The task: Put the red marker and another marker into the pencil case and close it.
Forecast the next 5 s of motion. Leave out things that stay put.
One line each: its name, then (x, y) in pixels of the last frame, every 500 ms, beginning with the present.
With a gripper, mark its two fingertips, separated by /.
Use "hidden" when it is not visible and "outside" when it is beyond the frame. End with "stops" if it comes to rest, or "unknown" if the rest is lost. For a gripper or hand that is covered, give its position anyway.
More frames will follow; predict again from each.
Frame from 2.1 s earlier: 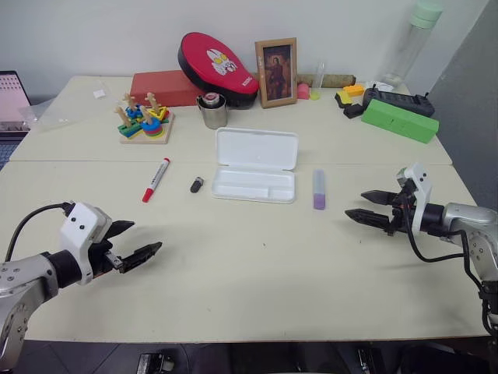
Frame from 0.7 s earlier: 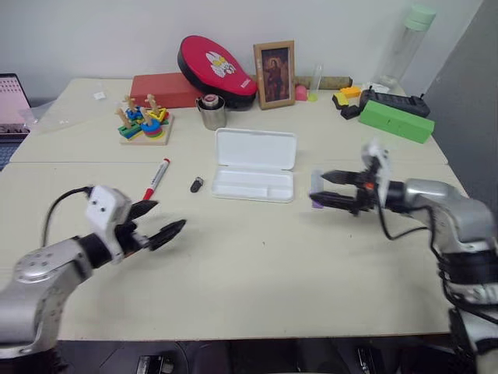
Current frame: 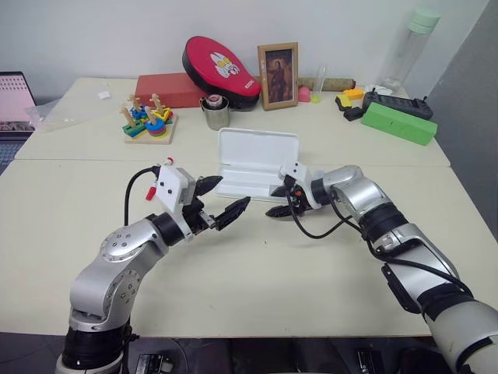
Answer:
white plastic pencil case: (256, 165) (259, 165) (249, 184) (244, 205) stops
red and white marker: (157, 180) (157, 180) (157, 180) (157, 180) (163, 178) (160, 178) (152, 141) (161, 114) (242, 209) (236, 217) (236, 219)
left gripper: (223, 177)/(251, 197) (226, 171)/(254, 192) (202, 189)/(230, 209) (184, 192)/(214, 210) (120, 181)/(155, 185) (148, 184)/(174, 187) (147, 152)/(160, 153) (157, 127)/(164, 131) (231, 205)/(233, 215) (231, 209)/(231, 221) (240, 188)/(242, 216)
right gripper: (271, 195)/(265, 213) (269, 197)/(267, 203) (265, 215)/(263, 221) (262, 237)/(263, 247) (251, 153)/(241, 185) (254, 136)/(239, 164) (268, 127)/(254, 156) (290, 123)/(277, 154) (312, 143)/(299, 176) (316, 160)/(301, 190) (323, 170)/(303, 193)

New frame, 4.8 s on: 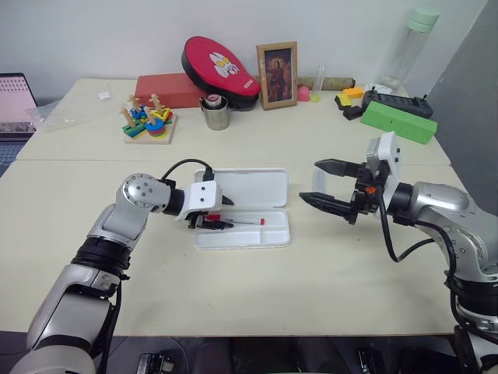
purple highlighter marker: (319, 189) (319, 189) (319, 189) (328, 159) (254, 194) (227, 224) (225, 237) stops
small black USB drive: hidden hidden hidden hidden (195, 185) (195, 185) (195, 185) (195, 185) (195, 185) (183, 181) (171, 176)
left gripper: (234, 204)/(233, 226) (249, 163)/(256, 201) (279, 141)/(302, 172) (258, 146)/(280, 177) (185, 199)/(207, 229) (159, 217)/(183, 249) (153, 209)/(181, 238) (124, 191)/(157, 203) (173, 183)/(194, 197) (168, 180)/(184, 189) (163, 177)/(173, 180)
right gripper: (314, 164)/(299, 194) (336, 180)/(308, 192) (327, 196)/(308, 198) (338, 164)/(326, 168) (262, 190)/(256, 206) (237, 216)/(234, 232) (229, 219)/(229, 248) (219, 129)/(208, 169) (242, 110)/(223, 146) (247, 113)/(228, 148) (252, 116)/(233, 149)

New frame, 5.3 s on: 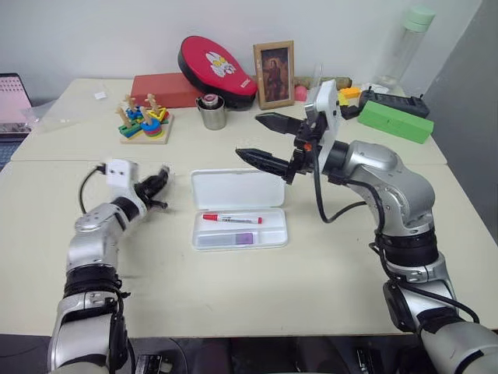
white plastic pencil case: (239, 210) (242, 209) (242, 209) (242, 209) (239, 214) (236, 219) (236, 228) stops
small black USB drive: (163, 173) (191, 175) (235, 210) (270, 238) (268, 239) (266, 240) hidden hidden hidden hidden hidden
left gripper: (160, 175)/(167, 175) (190, 171)/(197, 179) (235, 199)/(243, 216) (275, 213)/(286, 241) (237, 205)/(254, 231) (199, 198)/(223, 222) (180, 192)/(207, 217) (187, 194)/(213, 220) (188, 196)/(213, 222) (163, 192)/(191, 211) (128, 188)/(161, 200)
right gripper: (255, 118)/(236, 150) (270, 138)/(254, 173) (286, 156)/(272, 191) (296, 166)/(283, 202) (277, 172)/(269, 196) (257, 179)/(254, 189) (245, 209)/(245, 212) (245, 223)/(246, 226) (247, 225)/(247, 228) (258, 208)/(257, 214) (292, 171)/(286, 182)

